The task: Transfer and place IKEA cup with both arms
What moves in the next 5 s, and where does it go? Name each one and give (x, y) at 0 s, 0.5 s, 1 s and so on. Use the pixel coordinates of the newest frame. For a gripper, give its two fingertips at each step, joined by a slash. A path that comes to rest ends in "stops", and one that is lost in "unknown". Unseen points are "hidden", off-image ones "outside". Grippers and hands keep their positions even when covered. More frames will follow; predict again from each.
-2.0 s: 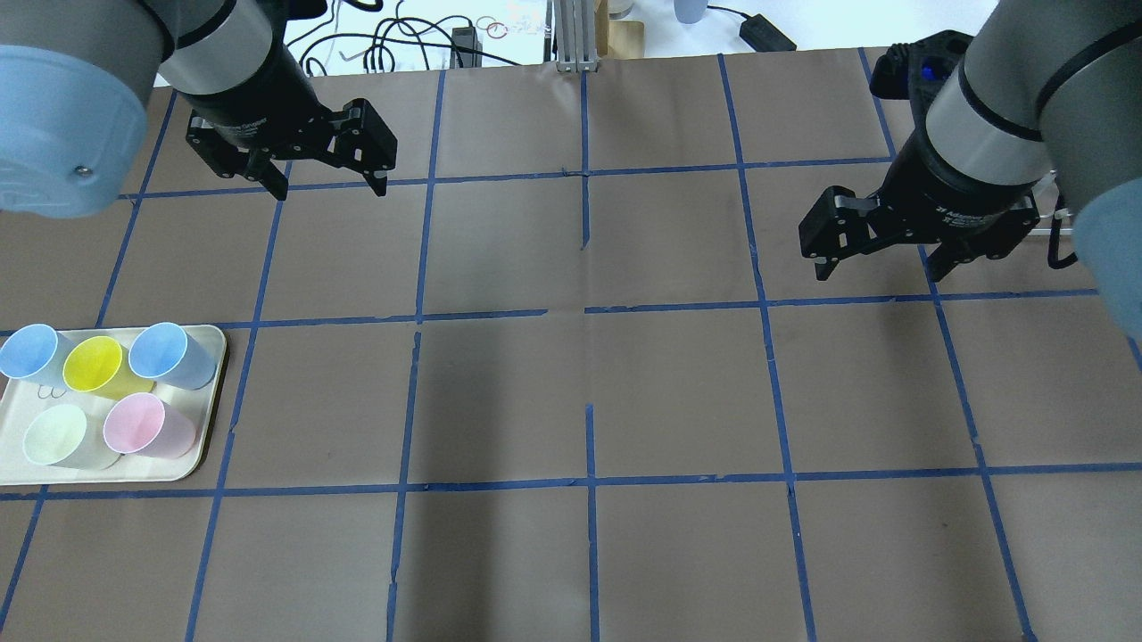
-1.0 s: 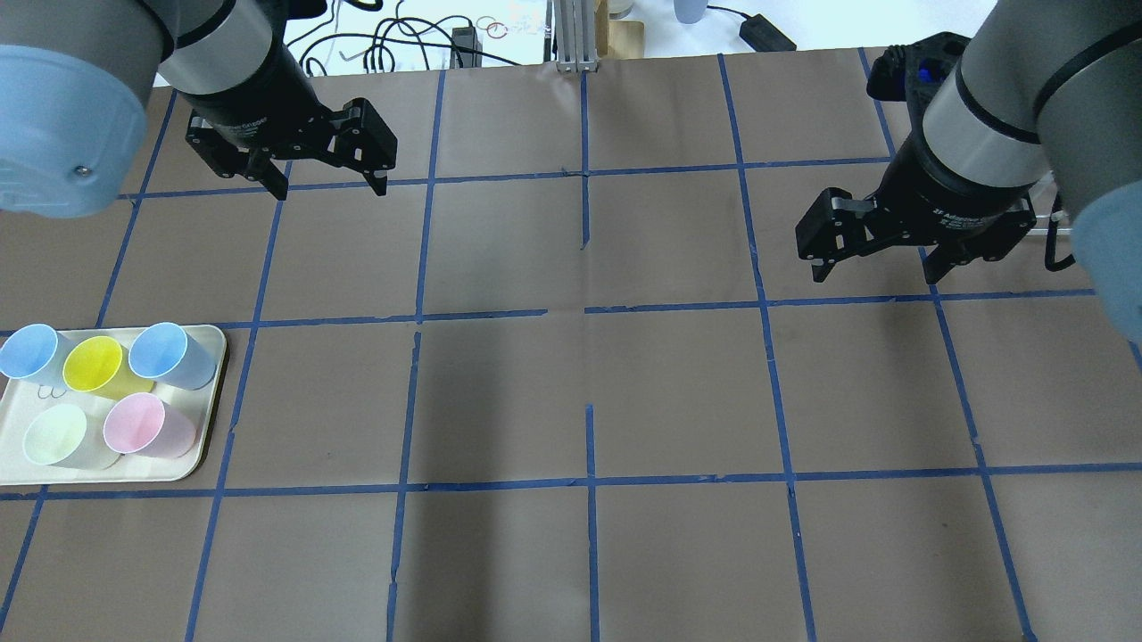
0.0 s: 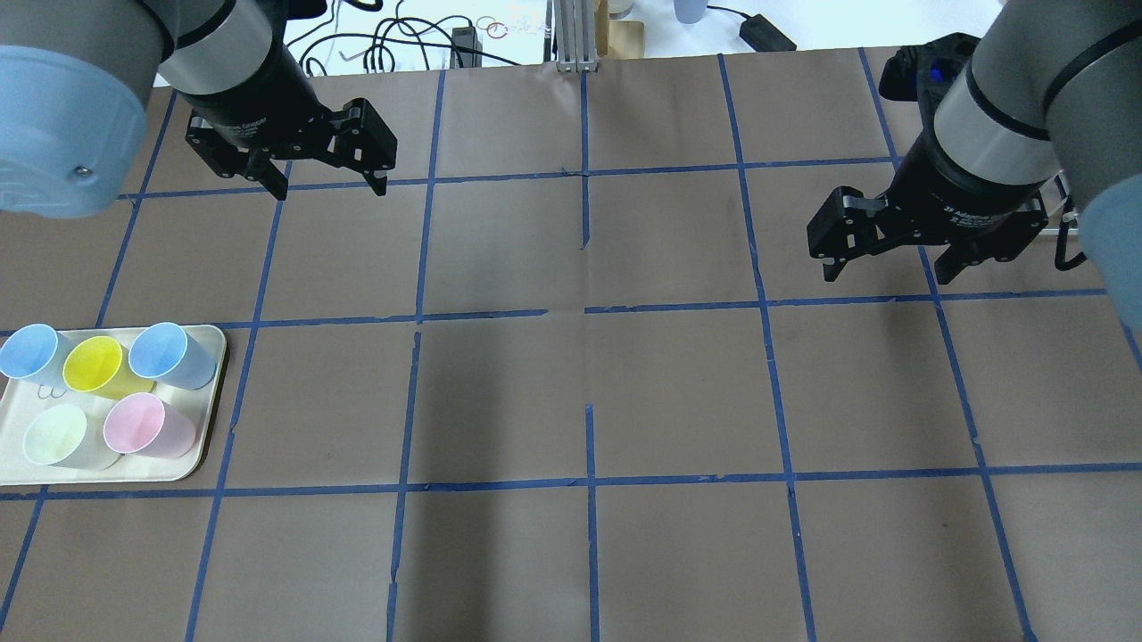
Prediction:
robot's right gripper: (832, 272)/(935, 275) (833, 268)/(936, 272) (834, 267)/(936, 272) (839, 264)/(940, 269) (904, 247)/(1004, 256) (955, 214)/(1045, 214) (993, 195)/(1069, 183) (1003, 176)/(1066, 150) (997, 169)/(1056, 137) (992, 171)/(1049, 139) (985, 179)/(1039, 148)

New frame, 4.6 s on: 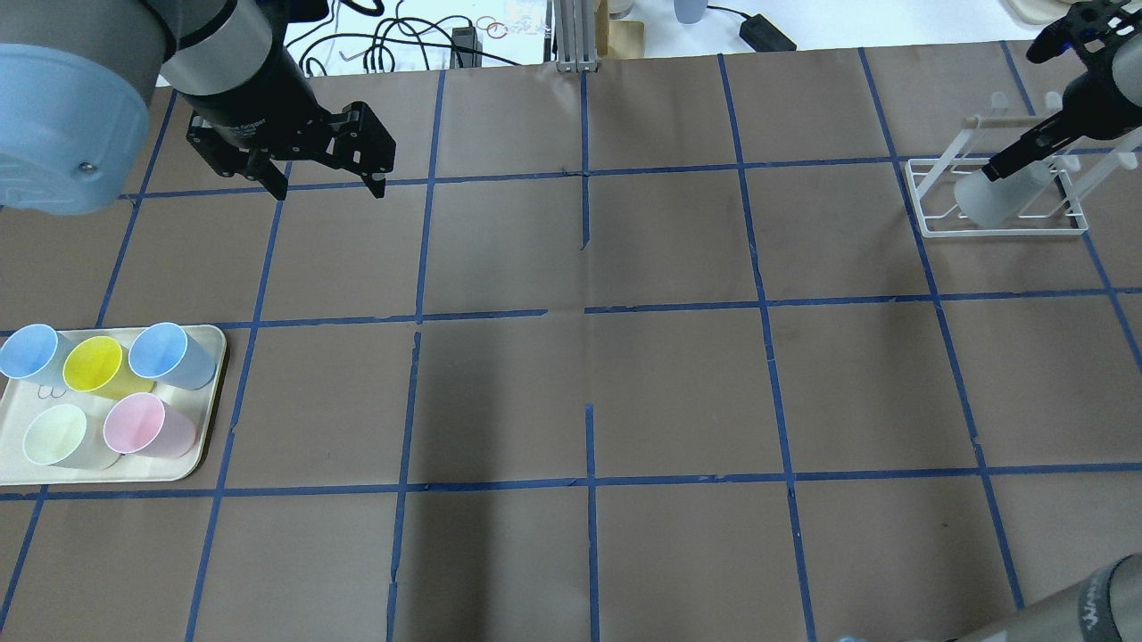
white plastic cup: (997, 193) (997, 193) (997, 193) (996, 193) (996, 193) (996, 193) (998, 188) (1003, 182) (1012, 177) (1021, 171) (1040, 164)
robot's right gripper: (992, 172)/(1048, 139) (983, 182)/(1038, 151) (991, 186)/(1045, 157) (988, 189)/(1042, 160) (985, 191)/(1037, 163) (979, 197)/(1031, 170) (984, 193)/(1024, 173) (994, 181)/(1034, 160) (1002, 174)/(1043, 153) (1013, 170)/(1055, 148) (1034, 167)/(1078, 144)

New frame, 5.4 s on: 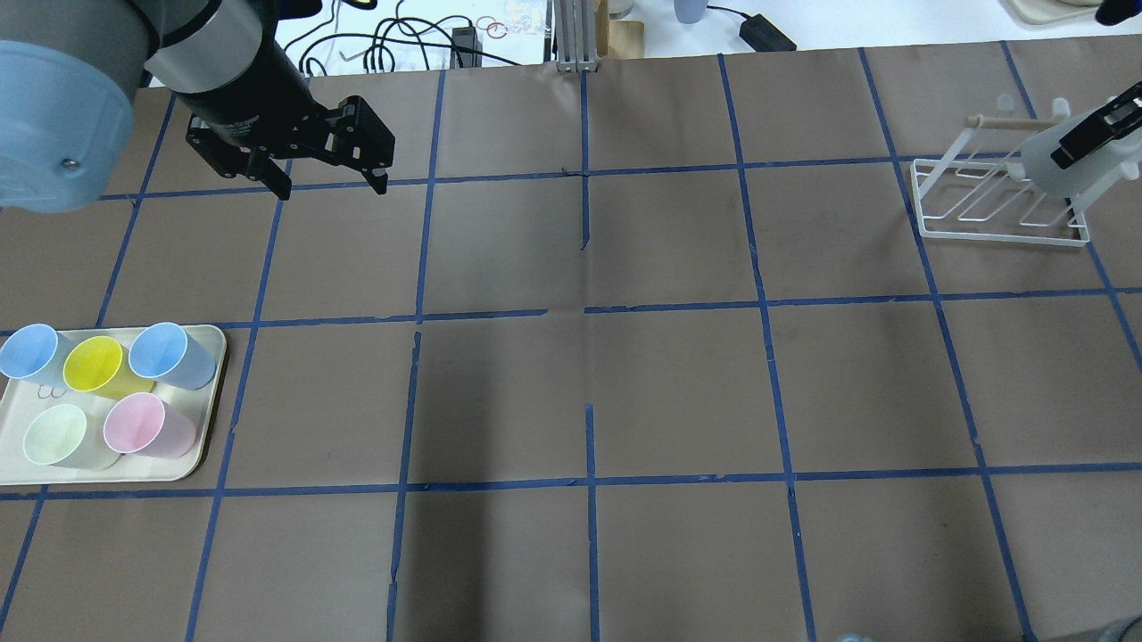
white plastic cup: (1067, 157) (958, 151) (754, 149) (677, 147) (600, 144) (528, 141) (501, 143) (504, 137) stops
robot's left gripper: (290, 191)/(378, 186) (298, 201)/(378, 186) (321, 234)/(379, 205) (397, 231)/(432, 181) (433, 166)/(445, 95) (465, 136)/(472, 59) (489, 143)/(498, 75) (484, 137)/(492, 75) (482, 132)/(489, 72) (490, 116)/(493, 91) (492, 106)/(493, 103)
robot's right gripper: (1061, 159)/(1110, 132) (953, 154)/(994, 128) (728, 146)/(767, 138) (601, 98)/(631, 130) (564, 102)/(577, 154) (525, 116)/(540, 171) (498, 116)/(514, 174) (504, 107)/(519, 167) stops

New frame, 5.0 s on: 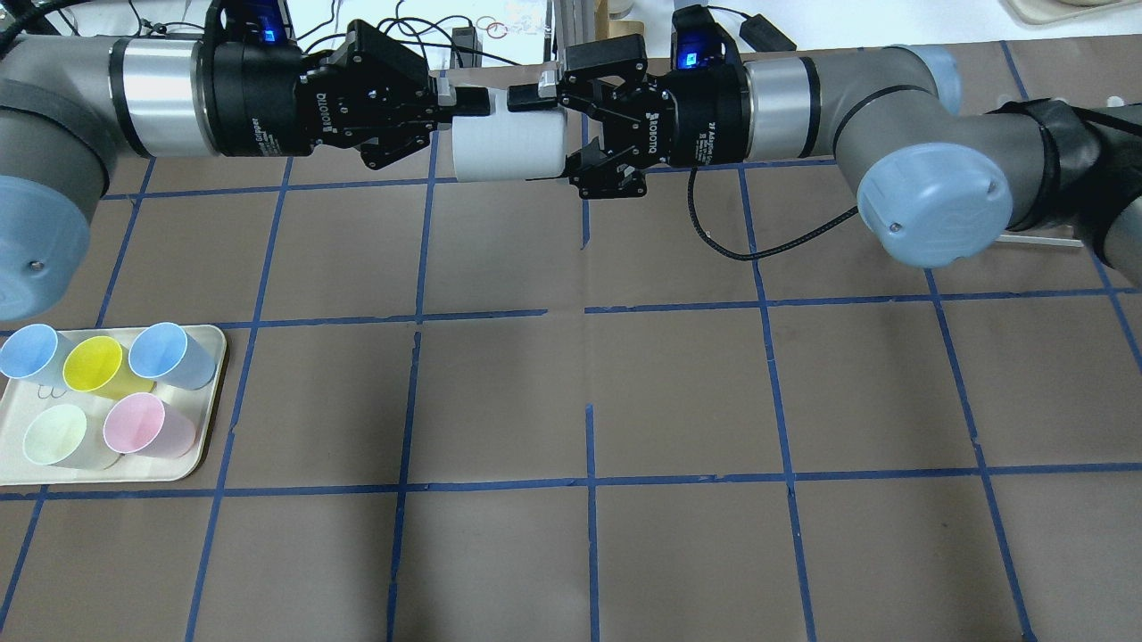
white plastic cup: (509, 134) (507, 135) (388, 178) (259, 225) (131, 272) (36, 320) (0, 353) (0, 440) stops
robot's left gripper: (492, 106)/(493, 103) (492, 105)/(492, 102) (436, 149)/(437, 148) (299, 210)/(301, 209) (138, 269)/(141, 270) (14, 328)/(16, 330) outside outside outside outside outside
robot's right gripper: (509, 101)/(523, 166) (528, 80)/(543, 167) (615, 69)/(632, 152) (673, 127)/(723, 190) (748, 192)/(828, 233) (758, 239)/(853, 260) (769, 248)/(865, 258) (796, 246)/(894, 250) stops

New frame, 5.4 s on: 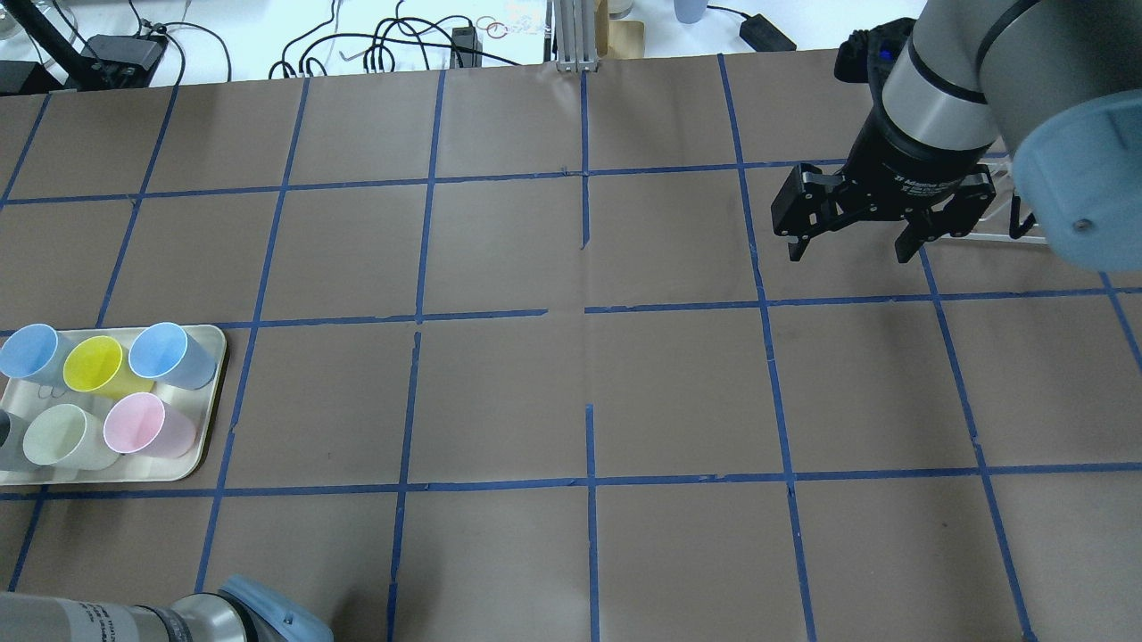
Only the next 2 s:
robot's left gripper: outside outside outside (46, 281)/(109, 295) (202, 248)/(286, 247)

